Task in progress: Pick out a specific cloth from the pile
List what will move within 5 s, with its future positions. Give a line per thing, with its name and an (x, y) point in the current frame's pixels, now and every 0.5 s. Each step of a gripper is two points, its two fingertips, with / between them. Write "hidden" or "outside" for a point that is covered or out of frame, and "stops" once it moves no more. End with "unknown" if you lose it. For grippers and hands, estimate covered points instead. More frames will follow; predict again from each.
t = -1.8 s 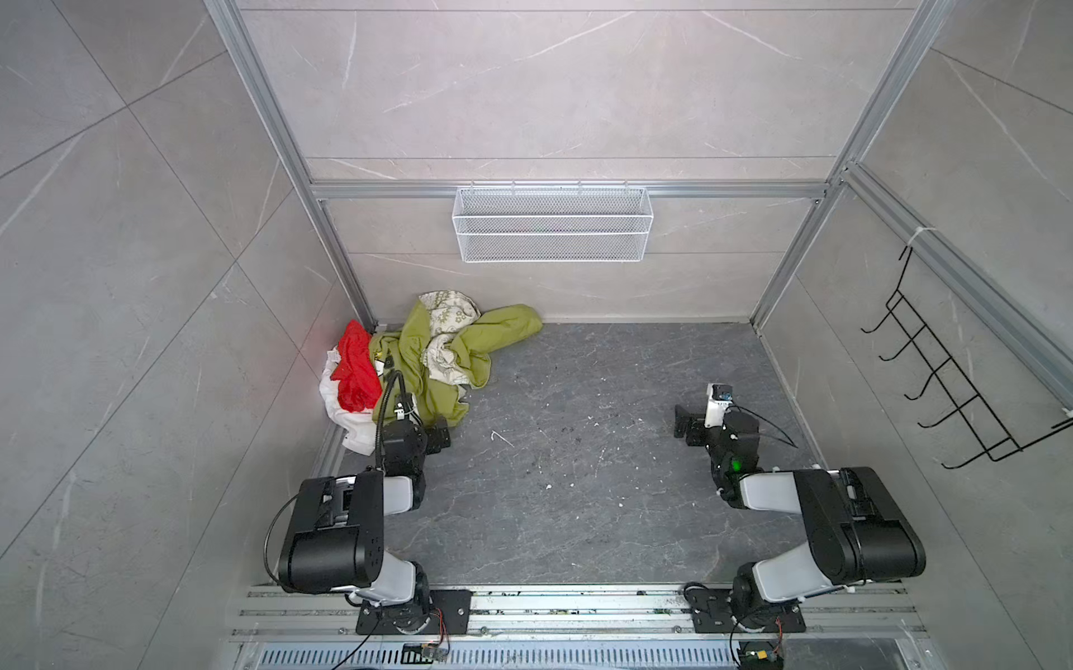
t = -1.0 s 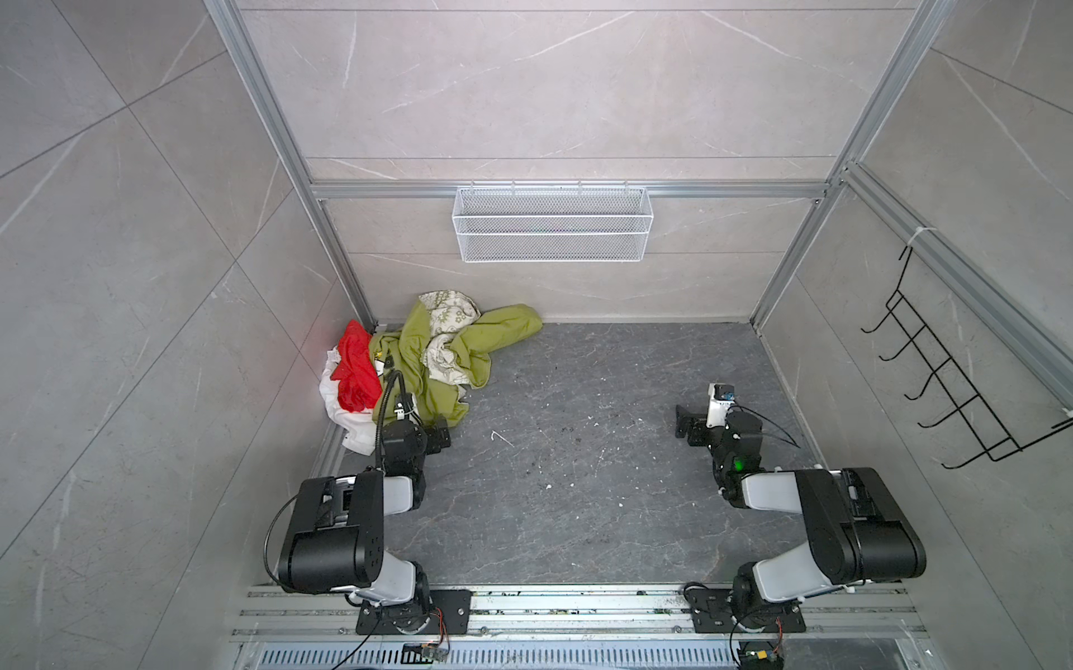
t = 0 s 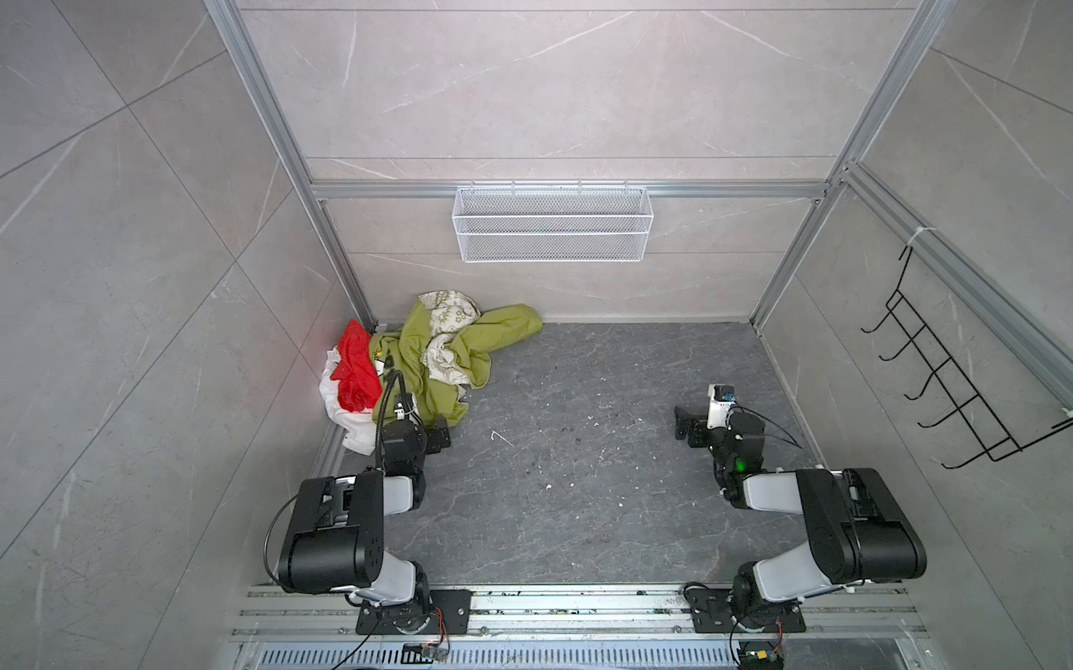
robot's left gripper: (402, 423)/(441, 417) (402, 423)/(441, 417) (402, 423)/(441, 417) (392, 420)/(432, 412) (364, 404)/(406, 385) (373, 396)/(412, 377) (375, 380)/(410, 362) (341, 385)/(370, 365) (334, 379)/(357, 360) (344, 374)/(360, 360) (350, 366)/(355, 362)
robot's right gripper: (677, 408)/(714, 406) (677, 408)/(714, 406) (677, 408)/(714, 406) (687, 397)/(728, 398) (632, 376)/(668, 374) (573, 395)/(606, 385) (532, 400)/(563, 382) (515, 409)/(543, 388) (514, 412)/(542, 392) stops

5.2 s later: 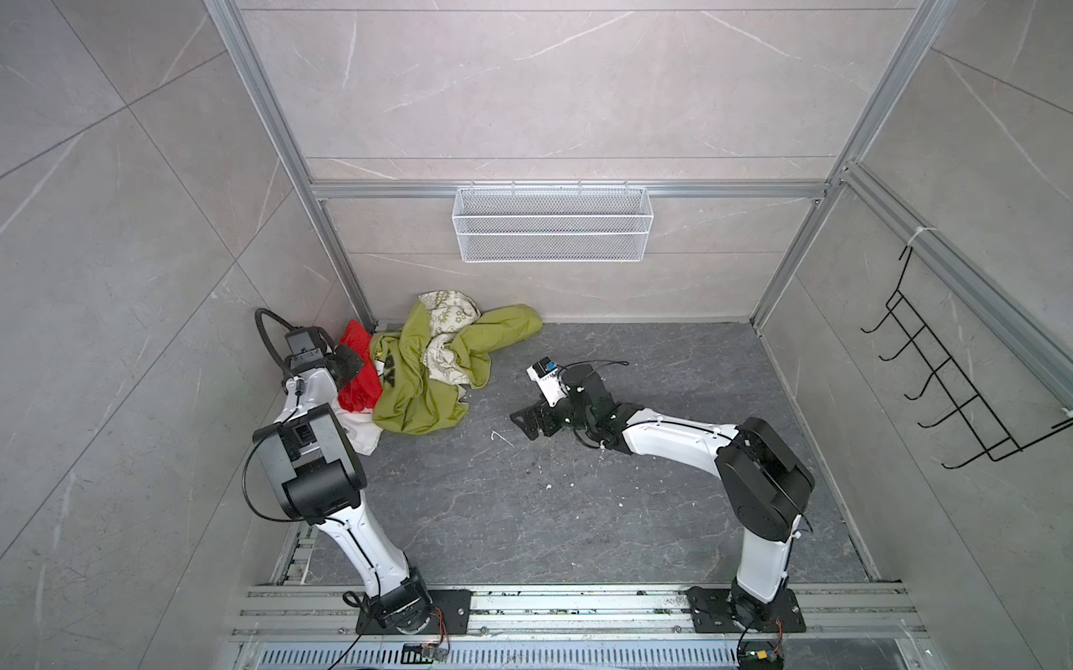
robot's left gripper: (352, 364)/(353, 363) (354, 363)/(354, 363) (350, 366)/(362, 356) (355, 363)/(359, 359) (359, 362)/(359, 362) (352, 351)/(353, 351) (351, 345)/(352, 345) (346, 334)/(346, 333) (337, 318)/(337, 318) (336, 310)/(337, 309) (330, 287)/(331, 286)

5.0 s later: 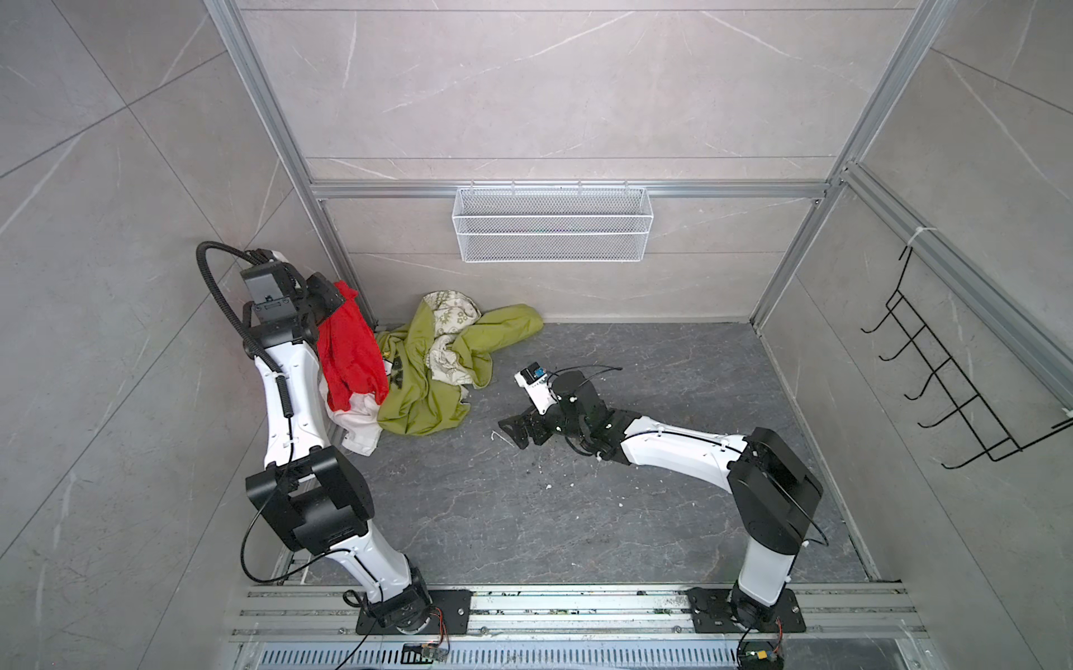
red cloth: (350, 350) (352, 347) (360, 340) (362, 327) (365, 306) (396, 292) (453, 304) (477, 321) (496, 335) (530, 357) (556, 371)
robot's left gripper: (330, 288)/(331, 288) (330, 279)/(330, 278) (334, 267)/(334, 266) (331, 243)/(331, 243) (332, 219)/(333, 219) (366, 196)/(366, 196) (428, 215)/(429, 214) (462, 231)/(462, 231) (486, 248)/(486, 248) (527, 278)/(527, 278) (559, 291)/(560, 291)
robot's right gripper: (500, 423)/(527, 399) (499, 424)/(527, 399) (499, 423)/(526, 398) (498, 424)/(525, 399) (498, 421)/(526, 395) (499, 416)/(527, 391) (513, 411)/(543, 384) (533, 418)/(565, 390) (549, 425)/(579, 394) (565, 412)/(596, 383) (579, 415)/(611, 387)

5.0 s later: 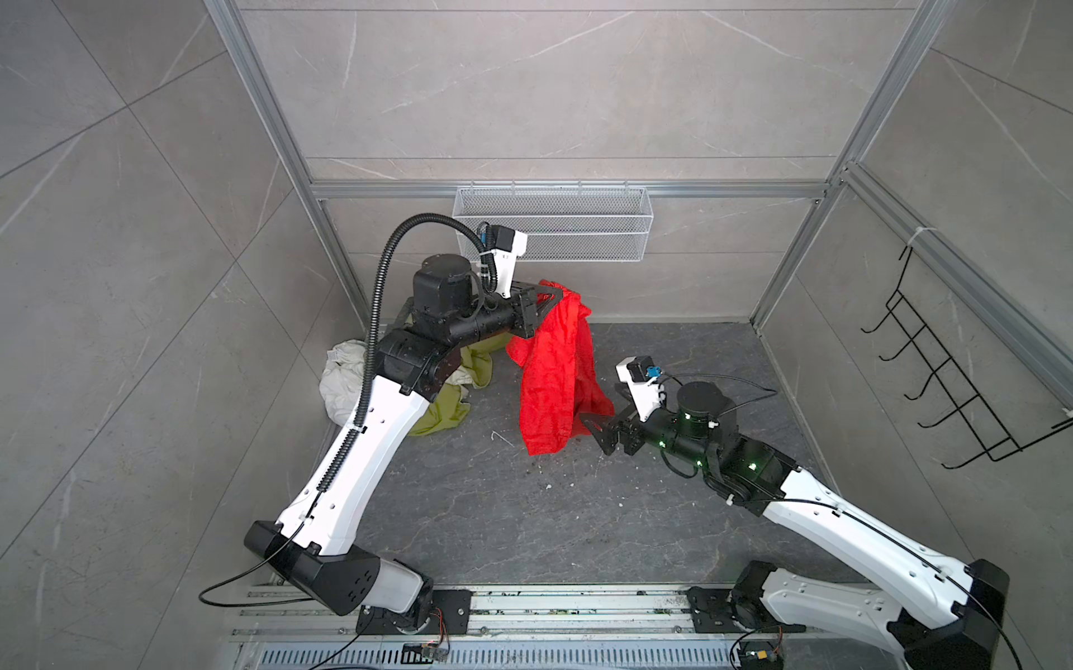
red cloth: (558, 372) (576, 373) (603, 379) (603, 392) (596, 400) (599, 405) (602, 412) (604, 421) (605, 429) stops
robot's left gripper: (561, 292)/(561, 292) (588, 300)/(589, 300) (617, 302)/(618, 302) (618, 318)/(619, 318) (611, 340)/(611, 340) (612, 346)/(612, 346) (614, 360)/(614, 360) (615, 377)/(616, 377) (608, 400)/(609, 400) (604, 410)/(605, 410) (601, 419)/(601, 419)
robot's right gripper: (581, 414)/(613, 386) (607, 417)/(643, 390) (622, 422)/(659, 396) (623, 425)/(661, 399) (618, 432)/(655, 407) (622, 429)/(659, 411) (627, 429)/(664, 414) stops

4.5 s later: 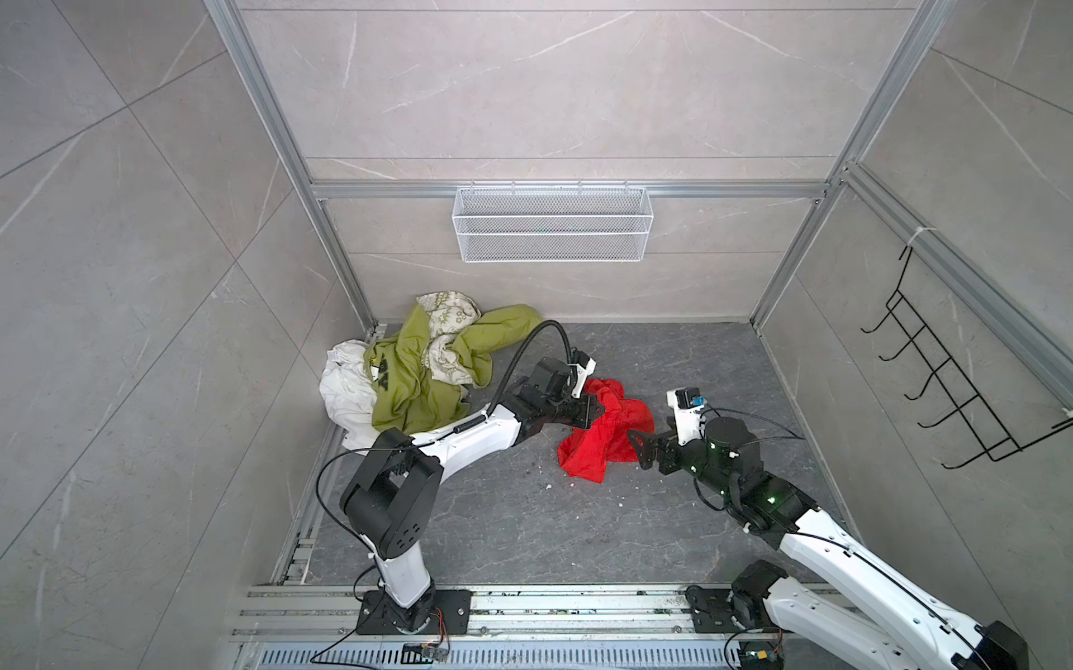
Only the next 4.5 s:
robot's left gripper: (605, 410)/(605, 410) (601, 418)/(601, 418) (593, 419)/(605, 421) (582, 406)/(605, 412) (542, 404)/(580, 417) (481, 420)/(521, 428) (431, 423)/(469, 422) (416, 419)/(451, 417) (412, 426)/(447, 421) (410, 426)/(443, 420)
robot's right gripper: (629, 431)/(665, 418) (628, 431)/(664, 418) (628, 431)/(664, 418) (629, 429)/(666, 417) (668, 404)/(715, 403) (673, 411)/(718, 408) (682, 417)/(726, 415) (690, 406)/(733, 410) stops

